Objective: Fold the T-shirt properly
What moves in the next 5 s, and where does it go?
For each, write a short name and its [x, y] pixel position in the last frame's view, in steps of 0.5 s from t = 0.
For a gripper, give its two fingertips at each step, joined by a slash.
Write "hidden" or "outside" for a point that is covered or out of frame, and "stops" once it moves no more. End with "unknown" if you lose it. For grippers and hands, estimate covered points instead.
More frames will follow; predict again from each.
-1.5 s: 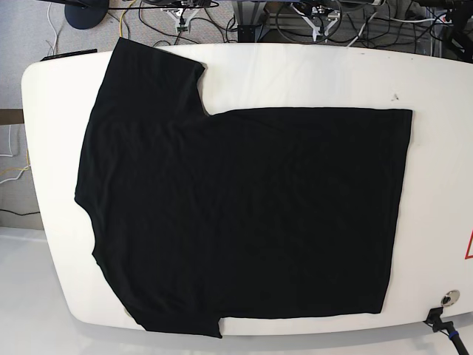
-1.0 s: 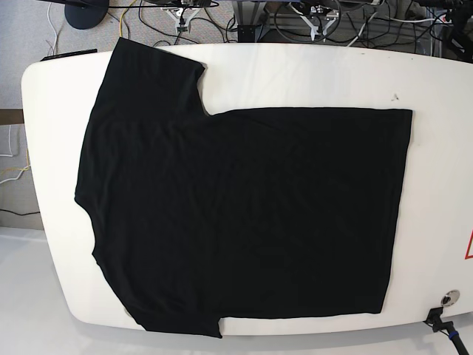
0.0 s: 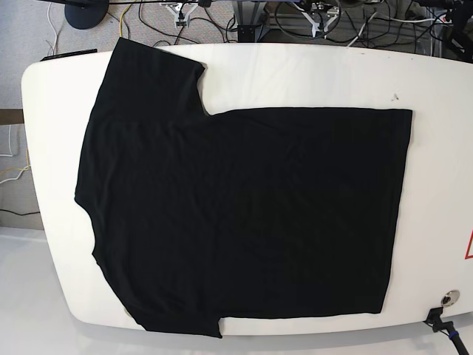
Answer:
robot's left gripper: [313, 12]/[312, 12] [313, 11]/[313, 11] [314, 13]/[314, 13] [316, 7]/[315, 7] [316, 3]/[315, 3] outside outside outside [369, 4]/[369, 4] [400, 80]/[400, 79] [405, 114]/[385, 108]
robot's right gripper: outside outside outside outside outside outside outside outside outside [127, 53]/[126, 53] [106, 60]/[105, 60]

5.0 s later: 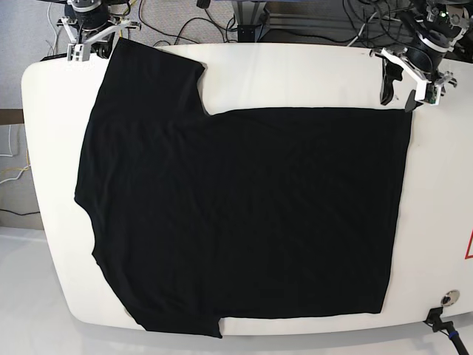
robot's left gripper: [405, 114]/[385, 108] [409, 123]/[389, 120] [410, 124]/[390, 121] [406, 122]/[387, 119] [406, 124]/[387, 121] [416, 135]/[396, 132] [415, 134]/[397, 134] [404, 128]/[387, 128] [422, 132]/[407, 134] [420, 139]/[405, 141] [412, 129]/[399, 132]
robot's right gripper: [106, 60]/[105, 60] [108, 90]/[93, 86] [113, 78]/[99, 73] [119, 77]/[103, 72] [122, 79]/[106, 74] [126, 80]/[125, 80] [126, 81]/[125, 81] [126, 81]/[125, 81] [126, 81]/[126, 81] [126, 82]/[126, 82] [132, 81]/[132, 81]

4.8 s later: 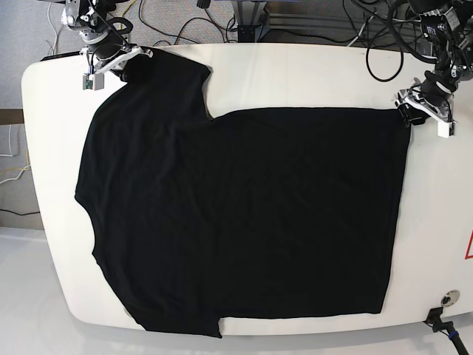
black T-shirt: [234, 202] [237, 195] [240, 188] [242, 180] [249, 173] [255, 166] [255, 181] [256, 196] stops
robot's left gripper: [414, 129]/[400, 131] [404, 130]/[392, 132] [391, 129]/[390, 129] [407, 97]/[406, 97] [422, 70]/[421, 70] [433, 96]/[432, 96] [436, 136]/[435, 136] [429, 158]/[428, 158] [424, 161]/[424, 161] [438, 163]/[422, 161] [436, 154]/[418, 153]
robot's right gripper: [132, 81]/[131, 81] [132, 81]/[132, 81] [131, 84]/[131, 84] [129, 60]/[128, 60] [112, 46]/[111, 46] [117, 82]/[116, 82] [120, 129]/[120, 129] [112, 151]/[112, 151] [107, 162]/[106, 162] [106, 162]/[91, 159] [90, 150]/[75, 143]

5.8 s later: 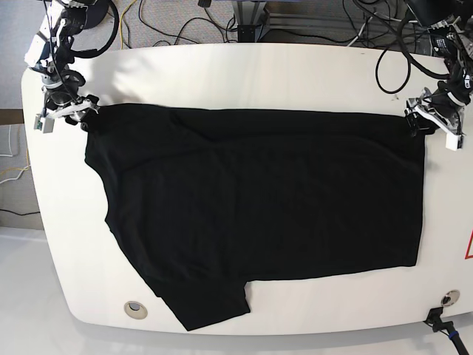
black T-shirt: [253, 197] [253, 197] [253, 197] [253, 196] [253, 195] [253, 195] [253, 195] [255, 190] [254, 163] stops
robot's left gripper: [422, 139]/[406, 141] [427, 137]/[410, 140] [427, 133]/[411, 136] [430, 131]/[414, 134] [436, 130]/[420, 133] [433, 131]/[418, 136] [429, 137]/[416, 143] [416, 136]/[415, 136] [420, 106]/[418, 106] [419, 99]/[417, 99] [427, 102]/[414, 103]
robot's right gripper: [89, 137]/[76, 130] [88, 132]/[76, 124] [88, 134]/[76, 126] [108, 132]/[100, 127] [107, 125]/[106, 124] [110, 125]/[109, 125] [112, 124]/[111, 123] [118, 121]/[117, 121] [112, 91]/[110, 91] [113, 90]/[111, 90] [115, 90]/[104, 91]

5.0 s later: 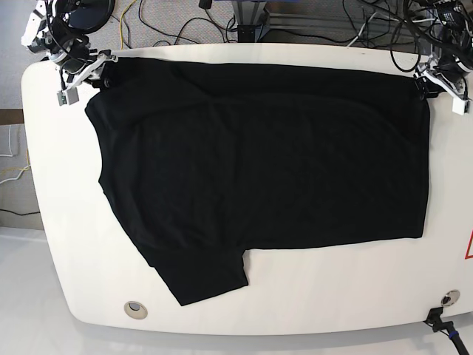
robot's left gripper: [427, 102]/[414, 103] [450, 110]/[437, 112] outside/[464, 118] outside/[467, 125] outside/[470, 145] [436, 197]/[421, 196] [435, 209]/[419, 210] [437, 210]/[420, 211] [438, 212]/[421, 214] [437, 212]/[421, 214] [438, 215]/[422, 217]
robot's right gripper: [115, 90]/[104, 91] [116, 104]/[104, 105] [92, 120]/[76, 122] [44, 133]/[29, 132] [58, 168]/[43, 168] [75, 177]/[60, 177] [80, 221]/[67, 218] [112, 224]/[98, 221] [121, 218]/[107, 215] [122, 219]/[107, 216] [118, 205]/[111, 204]

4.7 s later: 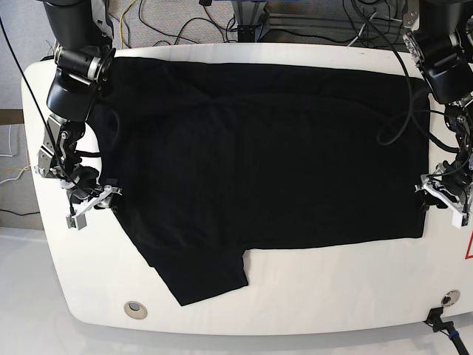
robot's left gripper: [438, 212]/[421, 214] [437, 218]/[420, 220] [429, 223]/[412, 224] [427, 225]/[410, 226] [428, 227]/[410, 228] [432, 230]/[414, 230] [435, 234]/[418, 235] [440, 226]/[426, 231] [430, 225]/[416, 228] [427, 219]/[413, 222] [428, 219]/[413, 222]
robot's right gripper: [121, 215]/[105, 212] [119, 212]/[104, 210] [120, 220]/[108, 217] [130, 219]/[119, 217] [134, 218]/[121, 216] [130, 223]/[116, 220] [135, 222]/[134, 222] [138, 221]/[137, 221] stops

